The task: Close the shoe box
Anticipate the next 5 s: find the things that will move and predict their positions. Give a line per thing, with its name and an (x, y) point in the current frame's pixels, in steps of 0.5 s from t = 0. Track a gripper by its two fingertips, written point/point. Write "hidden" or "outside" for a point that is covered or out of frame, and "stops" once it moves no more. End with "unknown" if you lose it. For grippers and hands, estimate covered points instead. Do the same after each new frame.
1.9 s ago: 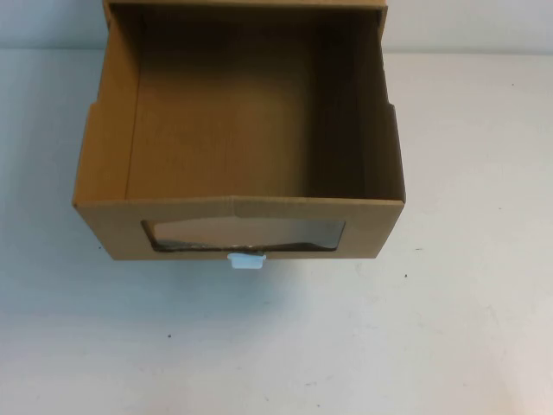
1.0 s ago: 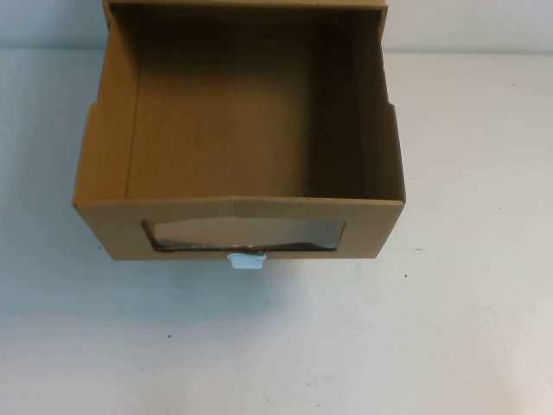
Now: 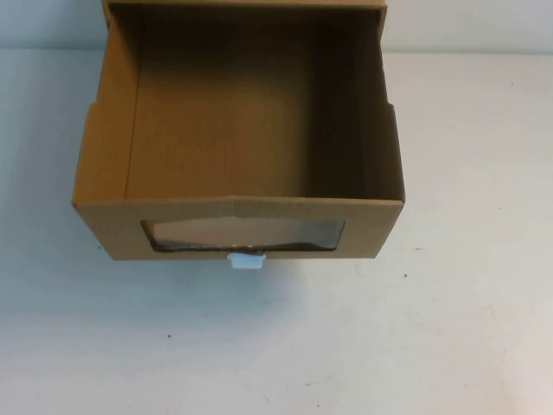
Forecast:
brown cardboard shoe box drawer: (241, 135) (241, 135) (241, 135) (241, 135) (241, 135) (241, 135) (241, 135) (241, 135) (241, 134) (240, 112) (246, 88)
robot's left gripper: outside (62, 35)/(62, 35) outside outside outside outside stops
robot's right gripper: outside outside outside outside outside outside outside (329, 269)/(329, 269) (227, 222)/(227, 222) (203, 182)/(203, 182) (226, 107)/(227, 107)

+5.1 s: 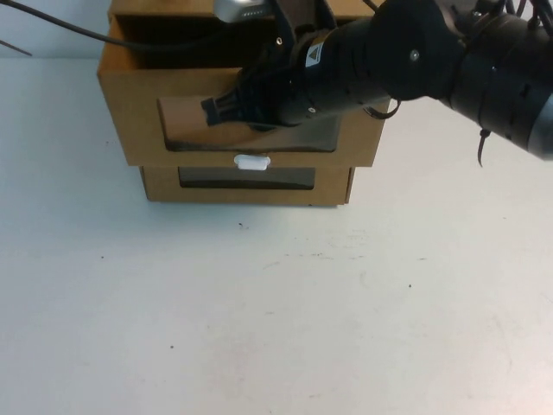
brown cardboard shoe box drawer: (247, 83) (245, 73) (247, 70) (249, 61) (251, 56) (249, 58) (247, 53) stops
robot's right gripper: (229, 101)/(230, 101) (248, 104)/(249, 104) (287, 76)/(287, 76) (290, 47)/(290, 47) (290, 32)/(290, 32) (294, 45)/(294, 45) (375, 25)/(375, 25) outside outside outside outside

